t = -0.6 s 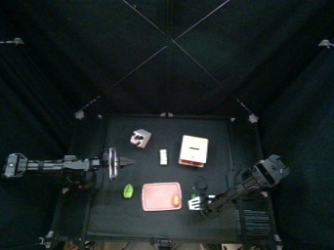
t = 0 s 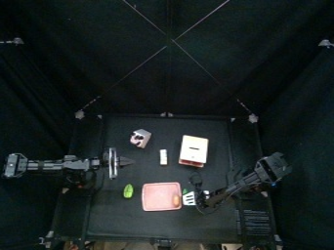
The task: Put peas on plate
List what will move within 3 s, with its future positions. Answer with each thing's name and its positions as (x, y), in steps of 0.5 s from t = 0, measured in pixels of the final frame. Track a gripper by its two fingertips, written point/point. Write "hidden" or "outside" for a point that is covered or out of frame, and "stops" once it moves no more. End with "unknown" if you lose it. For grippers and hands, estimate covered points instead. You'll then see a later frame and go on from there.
green pea pod: (186, 194) (171, 193) (168, 193) (165, 192) stops
robot's right gripper: (182, 197)/(190, 195) (167, 195)/(174, 194) (159, 194)/(166, 192) stops

